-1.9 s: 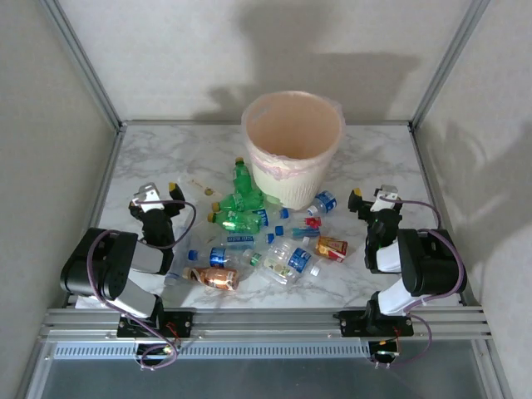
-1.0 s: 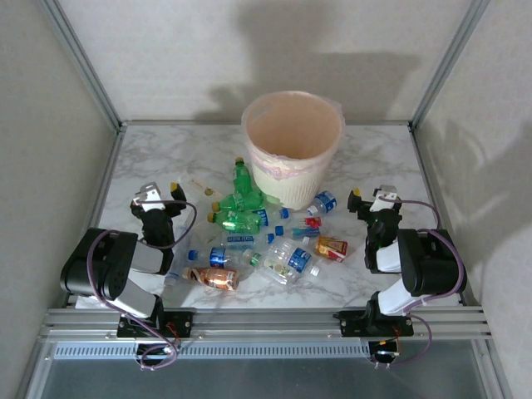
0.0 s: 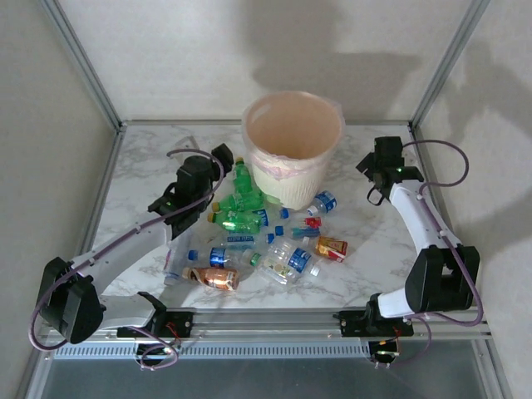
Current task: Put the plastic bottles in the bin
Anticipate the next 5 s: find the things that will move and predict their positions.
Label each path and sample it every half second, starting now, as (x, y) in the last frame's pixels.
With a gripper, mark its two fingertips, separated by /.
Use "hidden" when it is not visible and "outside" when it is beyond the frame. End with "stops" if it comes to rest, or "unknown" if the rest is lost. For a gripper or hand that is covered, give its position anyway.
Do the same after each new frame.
small clear bottle with blue label and white cap: (326, 201) (326, 201) (329, 204) (338, 200) (354, 169) (337, 125) (313, 124) hidden hidden hidden hidden
robot's left gripper: (196, 160)/(220, 147) (197, 154)/(219, 140) (196, 150)/(218, 136) (187, 150)/(207, 133) (172, 171)/(188, 152) (175, 184)/(192, 166) (177, 190)/(194, 171) (174, 195)/(194, 175) (181, 182)/(202, 163) (186, 189)/(206, 170) (189, 193)/(204, 179)
robot's right gripper: (369, 167)/(391, 188) (334, 186)/(353, 200) (328, 192)/(348, 205) (337, 194)/(349, 203) (361, 159)/(375, 170) (347, 92)/(361, 103) (312, 94)/(330, 103) (317, 100)/(341, 112) (333, 133)/(356, 145) (335, 146)/(359, 158) (338, 149)/(361, 161)

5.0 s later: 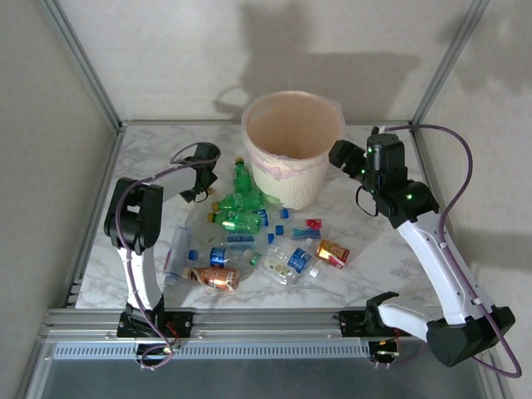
clear bottle with cream and gold label: (202, 189) (203, 185) (211, 148) (219, 110) (228, 72) (272, 105) (286, 130) hidden hidden hidden hidden
green bottle with yellow cap: (239, 202) (239, 200) (233, 196) (227, 193) (221, 189) stops
robot's left gripper: (189, 193)/(204, 179) (190, 188)/(202, 177) (184, 180)/(195, 170) (163, 124)/(175, 112) (208, 60)/(220, 44) (271, 99)/(285, 89) (272, 110)/(290, 99) (263, 106)/(285, 93) (177, 140)/(198, 125) (163, 221)/(190, 206) (162, 246)/(188, 229)
robot's right gripper: (338, 148)/(361, 160) (338, 154)/(361, 166) (340, 157)/(363, 169) (342, 158)/(364, 171) (345, 165)/(366, 179) (347, 173)/(367, 188) (348, 173)/(368, 188) (350, 173)/(370, 188) (349, 173)/(370, 188) (344, 179)/(365, 194) (344, 183)/(365, 198)

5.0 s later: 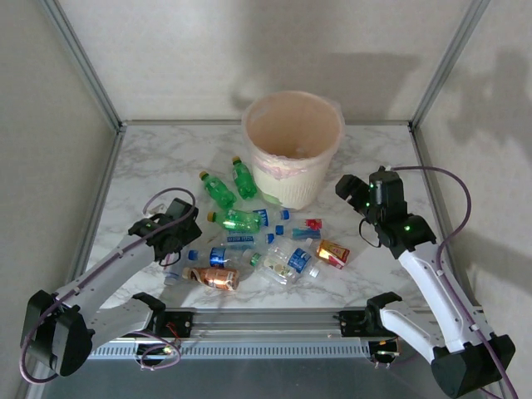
slim clear bottle with pale cap: (177, 254) (177, 254) (171, 253) (169, 244) (171, 202) (205, 153) (241, 132) (249, 134) (253, 134) (264, 130) (276, 133)
robot's left gripper: (162, 246)/(188, 229) (159, 257)/(184, 240) (158, 256)/(178, 239) (157, 251)/(172, 239) (154, 201)/(167, 189) (198, 141)/(209, 127) (239, 125)/(246, 112) (256, 122)/(260, 109) (260, 120)/(264, 106) (266, 116)/(270, 102) (263, 109)/(270, 86)
robot's right gripper: (344, 183)/(365, 198) (344, 183)/(364, 198) (343, 183)/(364, 199) (343, 183)/(364, 199) (323, 173)/(344, 184) (268, 167)/(289, 166) (247, 151)/(266, 148) (246, 148)/(262, 144) (251, 144)/(264, 141) (251, 145)/(266, 143) (261, 138)/(276, 138)

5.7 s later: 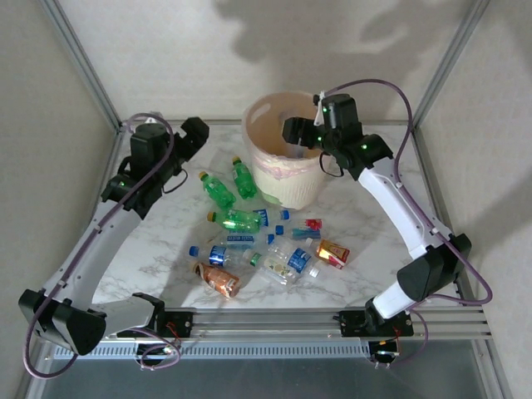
green bottle with yellow cap: (218, 191) (218, 191) (218, 191) (218, 191) (218, 191) (217, 192) (214, 186) (210, 168) (206, 150) (224, 137) (243, 124)
robot's left gripper: (182, 145)/(201, 124) (186, 161)/(204, 143) (196, 177)/(212, 160) (198, 181)/(213, 165) (196, 198)/(213, 182) (200, 192)/(218, 177) (203, 194)/(216, 184) (193, 185)/(206, 174) (196, 147)/(206, 134) (228, 123)/(234, 111) (246, 120)/(249, 109)
robot's right gripper: (288, 128)/(311, 132) (306, 120)/(334, 124) (330, 192)/(360, 200) (322, 222)/(351, 231) (305, 217)/(331, 224) (300, 213)/(326, 220) (298, 214)/(324, 220) (293, 205)/(319, 210) (263, 186)/(287, 187) (232, 152)/(255, 153) (227, 145)/(250, 146)

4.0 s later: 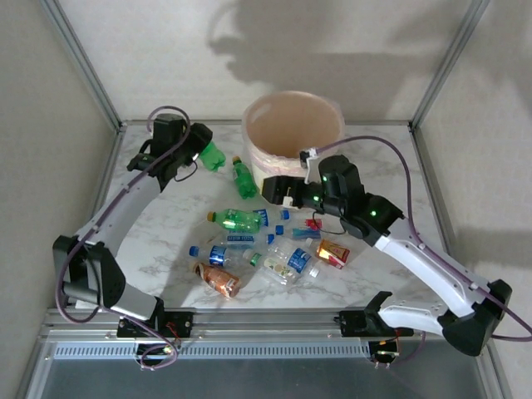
green bottle with yellow cap: (206, 150) (224, 137) (243, 124) (243, 124) (271, 107) (296, 98) (288, 126) (278, 148) stops
robot's left gripper: (196, 147)/(207, 133) (229, 123)/(235, 111) (246, 120)/(249, 109) (246, 121)/(249, 109) (234, 120)/(239, 99) (193, 135)/(210, 114) (192, 166)/(210, 147) (200, 171)/(216, 154) (218, 175)/(234, 160) (224, 178)/(241, 166) (226, 179)/(243, 168)
robot's right gripper: (262, 185)/(286, 186) (232, 152)/(255, 153) (227, 145)/(250, 146) (230, 144)/(245, 144) (238, 141)/(254, 143) (282, 111)/(301, 115) (280, 122)/(310, 126) (287, 134)/(315, 136) (286, 166)/(311, 167) (288, 171)/(313, 172) (288, 170)/(314, 172)

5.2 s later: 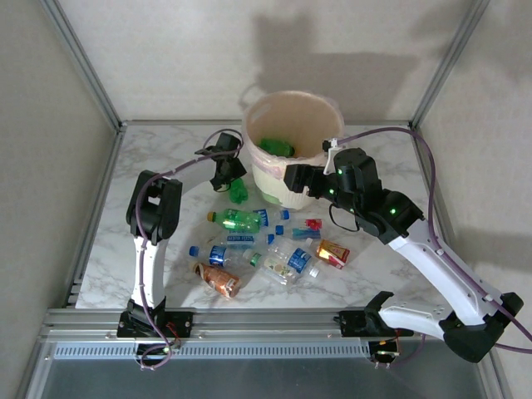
green bottle with yellow cap: (235, 183) (225, 175) (215, 158) (216, 137) (231, 132) (237, 127) (238, 127) (256, 112) (297, 91) (289, 134) (306, 150)
robot's left gripper: (223, 182)/(239, 173) (220, 182)/(232, 175) (201, 151)/(212, 140) (206, 121)/(213, 110) (235, 124)/(237, 113) (241, 119)/(239, 109) (242, 120)/(240, 109) (230, 113)/(232, 94) (190, 134)/(203, 113) (189, 156)/(205, 134) (184, 165)/(200, 144)
robot's right gripper: (288, 170)/(314, 172) (287, 169)/(313, 171) (277, 173)/(303, 173) (256, 170)/(281, 168) (237, 162)/(261, 160) (226, 152)/(250, 151) (228, 151)/(243, 150) (235, 147)/(249, 147) (283, 109)/(300, 113) (280, 126)/(304, 127) (279, 123)/(308, 124)

